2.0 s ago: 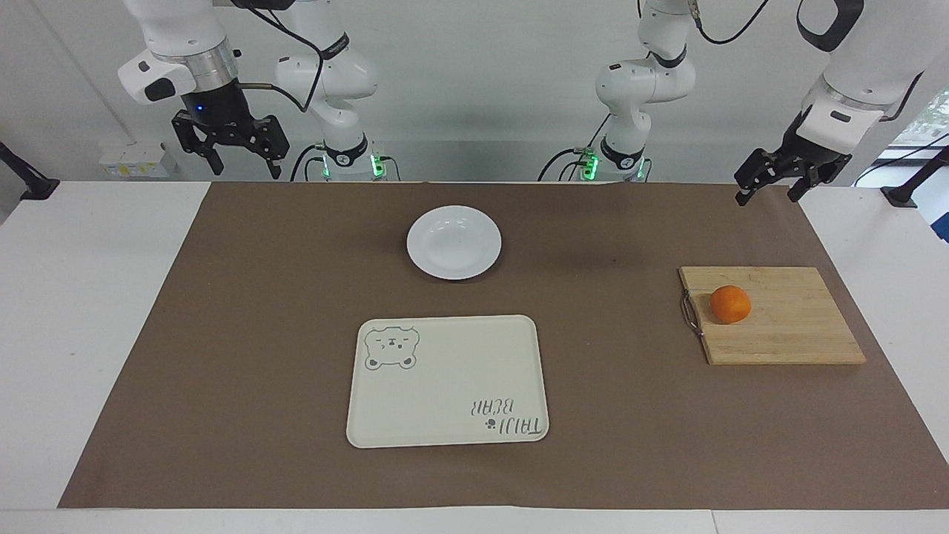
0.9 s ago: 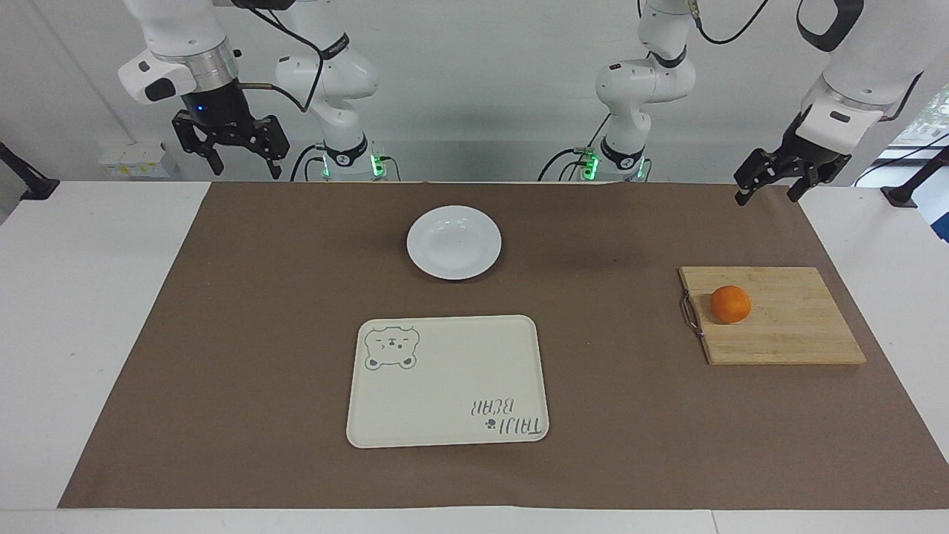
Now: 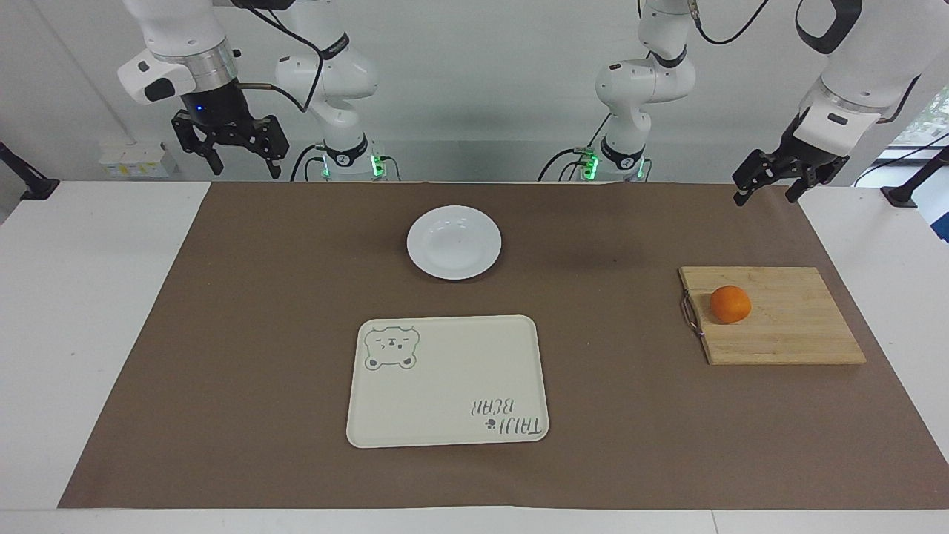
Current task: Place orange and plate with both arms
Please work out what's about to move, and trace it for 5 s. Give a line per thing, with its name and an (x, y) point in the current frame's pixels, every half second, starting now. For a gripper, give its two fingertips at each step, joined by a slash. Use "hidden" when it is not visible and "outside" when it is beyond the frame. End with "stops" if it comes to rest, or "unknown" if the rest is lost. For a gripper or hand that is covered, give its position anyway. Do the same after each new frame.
orange: (730, 304) (730, 304) (730, 304) (730, 304) (730, 304) (730, 304) (730, 304) (730, 304) (732, 304) (733, 300) (668, 272)
robot's left gripper: (742, 201)/(791, 197) (742, 201)/(790, 196) (740, 200)/(788, 196) (738, 199)/(786, 195) (737, 199)/(786, 195) (739, 201)/(786, 197) (760, 233)/(804, 229) (734, 275)/(775, 272) (714, 305)/(753, 306) (720, 304)/(752, 306) (650, 274)/(685, 278)

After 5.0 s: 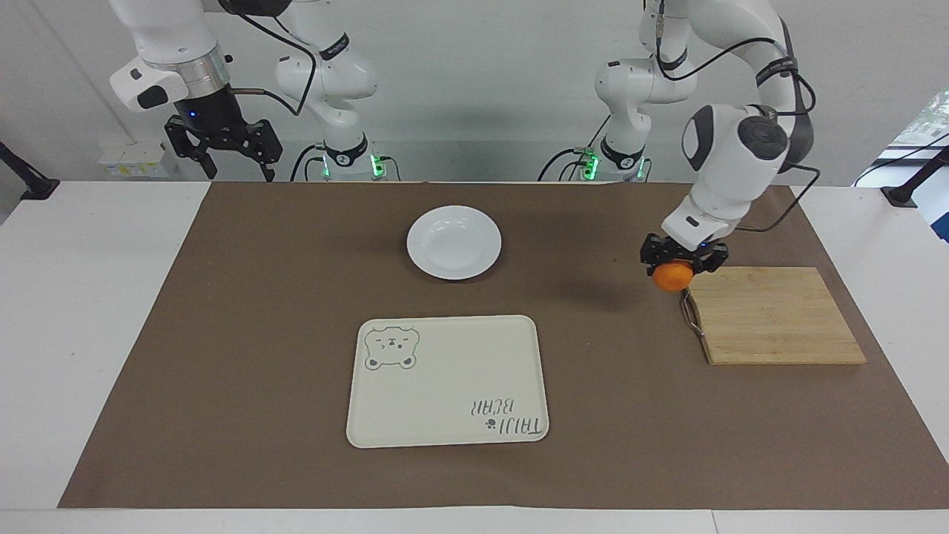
orange: (673, 273) (585, 254) (547, 238) (494, 226) (469, 233) (462, 242) (467, 244) (474, 242) stops
robot's left gripper: (658, 275)/(692, 279) (565, 257)/(598, 260) (530, 241)/(563, 245) (470, 227)/(501, 231) (452, 238)/(481, 241) (441, 242)/(476, 247) (462, 241)/(501, 243) (554, 273)/(597, 275) (652, 270)/(698, 274) (713, 228)/(764, 230) (722, 210)/(775, 211)
robot's right gripper: (214, 174)/(268, 177) (214, 174)/(268, 177) (214, 179)/(268, 182) (213, 185)/(267, 189) (214, 186)/(267, 189) (221, 191)/(274, 193) (274, 226)/(319, 217) (324, 255)/(360, 236) (379, 253)/(408, 234) (400, 259)/(424, 241) (412, 257)/(435, 240)

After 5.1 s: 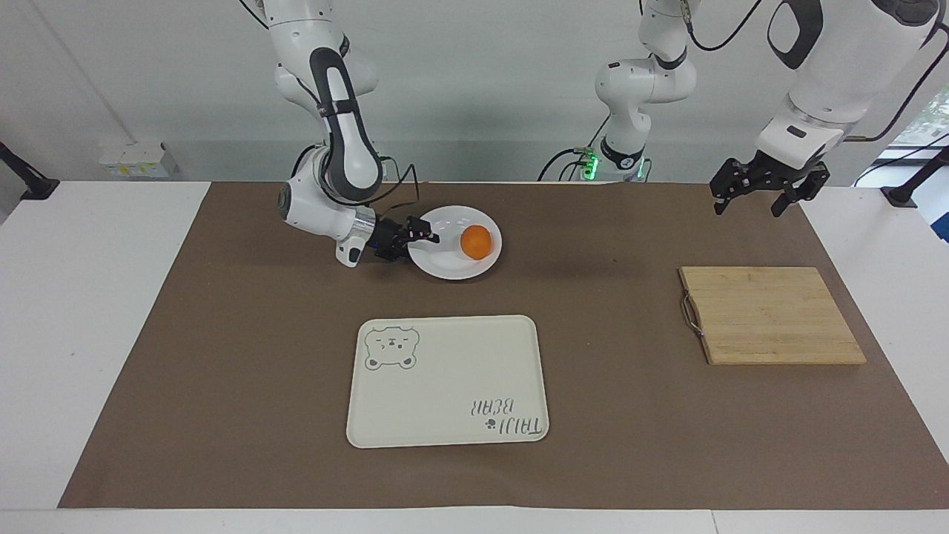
orange: (476, 242) (480, 242) (477, 247) (471, 257) (475, 287) (475, 323) (473, 364) (469, 372) stops
white plate: (454, 242) (458, 240) (456, 241) (450, 250) (454, 278) (454, 313) (451, 350) (448, 360) stops
robot's right gripper: (416, 256)/(437, 241) (431, 250)/(433, 248) (429, 250)/(430, 249) (422, 258)/(423, 257) (422, 285)/(424, 284) (425, 322)/(427, 321) (419, 355)/(420, 354) (415, 365)/(417, 364) (410, 369)/(421, 364) (373, 365)/(408, 356) (309, 335)/(355, 332)

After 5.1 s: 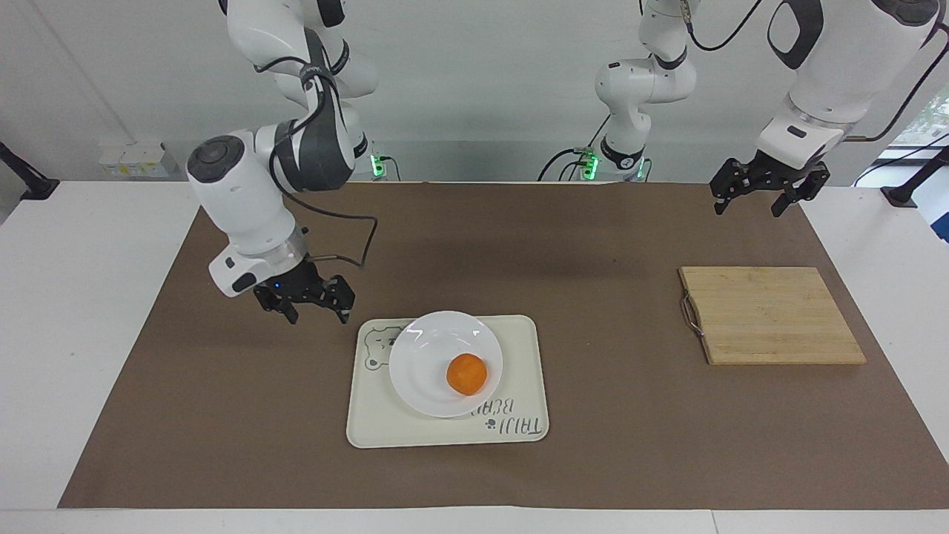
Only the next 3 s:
robot's right gripper: (297, 320)/(344, 320) (237, 236)/(286, 240) (220, 175)/(271, 180) (221, 175)/(272, 178) (214, 172)/(268, 174) stops

